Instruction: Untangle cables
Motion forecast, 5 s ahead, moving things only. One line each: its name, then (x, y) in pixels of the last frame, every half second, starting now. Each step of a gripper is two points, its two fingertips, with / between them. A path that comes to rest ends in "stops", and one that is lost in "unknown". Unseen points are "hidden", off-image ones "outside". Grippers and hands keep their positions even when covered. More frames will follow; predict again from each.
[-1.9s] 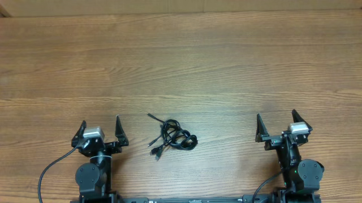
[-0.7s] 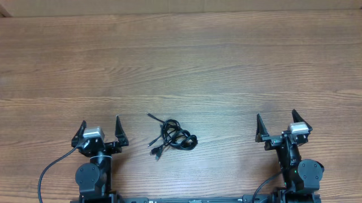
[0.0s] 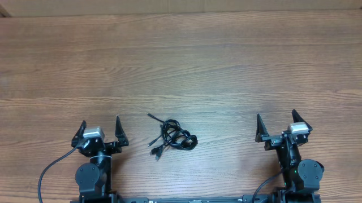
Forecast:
robot's left gripper: (87, 122)/(117, 117) (87, 122)/(117, 117) (87, 122)/(117, 117) (87, 122)/(117, 117) (87, 122)/(117, 117) (87, 126)/(117, 121) (86, 130)/(117, 125) (87, 131)/(118, 128) (86, 121)/(117, 118) stops

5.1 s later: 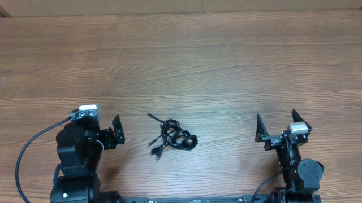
robot's left gripper: (86, 119)/(118, 116) (86, 119)/(118, 117) (86, 119)/(118, 117) (86, 120)/(118, 117) (87, 120)/(118, 117) (87, 120)/(119, 118) (87, 120)/(119, 118) (93, 118)/(124, 118) (125, 110)/(151, 118) (158, 117)/(179, 132) (150, 119)/(176, 124)

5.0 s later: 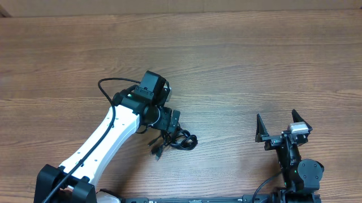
tangled black cable bundle: (174, 136) (174, 136) (175, 139) (176, 143) (176, 143) (174, 143) (174, 142) (173, 138) (173, 120) (173, 103) (181, 112)
robot's left gripper: (150, 119)/(176, 124) (143, 130)/(170, 129) (143, 133)/(169, 133) (141, 140)/(167, 140) (146, 142)/(170, 141) (159, 141)/(164, 140) (152, 141)/(165, 138) (160, 136)/(160, 136) (166, 106)/(166, 106) (160, 98)/(160, 98) (170, 107)/(170, 107)
robot's right gripper: (260, 115)/(291, 110) (260, 115)/(291, 110) (260, 115)/(291, 110) (260, 115)/(291, 110) (260, 115)/(291, 110) (260, 115)/(291, 110) (260, 115)/(291, 110) (260, 115)/(291, 110) (260, 115)/(291, 110) (260, 115)/(291, 110) (254, 116)/(271, 114)

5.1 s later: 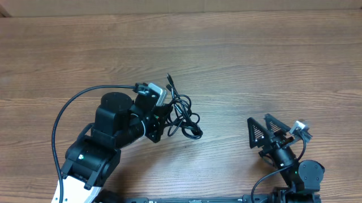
tangled black cable bundle: (182, 113) (185, 112) (192, 110) (212, 111) (227, 115) (223, 114) (219, 122) (217, 126) (218, 128) stops
robot's left gripper: (170, 108)/(170, 108) (171, 106)/(171, 106) (174, 105)/(174, 105) (199, 101)/(199, 101) (219, 105)/(219, 105) (211, 99)/(211, 99) (200, 105)/(200, 105) (184, 98)/(186, 96) (188, 99)/(197, 100) (200, 110)/(210, 117) (195, 109)/(209, 115)
robot's right gripper: (251, 118)/(266, 115) (240, 133)/(252, 116) (233, 136)/(236, 115) (232, 143)/(234, 119) (230, 139)/(230, 132) (231, 128)/(231, 128) (231, 131)/(231, 131) (230, 139)/(230, 139) stops

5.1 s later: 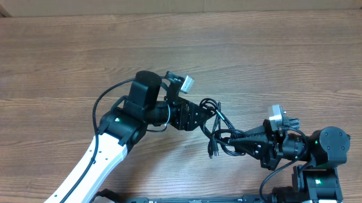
tangled black cable bundle: (220, 129) (220, 125) (218, 118) (217, 119) (216, 126) (217, 132) (221, 137) (224, 141) (225, 141) (220, 131) (203, 129)
robot's left gripper: (198, 108)/(211, 114) (207, 108)/(207, 108) (204, 101)/(204, 101) (178, 88)/(178, 88) (187, 98)/(187, 98) (233, 110)/(233, 110) (231, 115)/(231, 115) (227, 116)/(228, 116) (230, 121)/(230, 121) (226, 118)/(226, 118) (207, 116)/(207, 116)
robot's right gripper: (231, 139)/(231, 138) (231, 140)/(231, 140) (231, 141)/(231, 140) (231, 129)/(232, 125) (231, 151)/(231, 125) (232, 154)/(230, 129) (231, 138)/(231, 138) (231, 148)/(231, 130) (231, 145)/(231, 130) (231, 136)/(232, 125) (232, 125)/(239, 116)

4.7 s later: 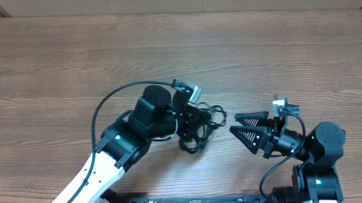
tangled black cable bundle: (202, 128) (203, 130) (212, 137) (223, 149) (211, 143) (201, 133) (199, 134) (206, 131) (215, 109) (232, 110) (223, 95)
robot's left gripper: (210, 116)/(210, 116) (210, 119)/(210, 119) (222, 126)/(222, 127) (229, 134)/(229, 134) (219, 122)/(219, 122) (176, 138)/(203, 140) (192, 146)/(201, 144) (199, 140)/(200, 140) (202, 111)/(202, 111) (215, 115)/(215, 115) (208, 102)/(209, 102)
robot's right gripper: (231, 127)/(235, 116) (234, 121)/(242, 113) (235, 121)/(244, 113) (235, 118)/(245, 110) (238, 117)/(250, 112) (239, 117)/(251, 112) (240, 116)/(252, 112) (245, 114)/(259, 113) (241, 116)/(255, 113) (237, 118)/(249, 112) (237, 114)/(250, 110)

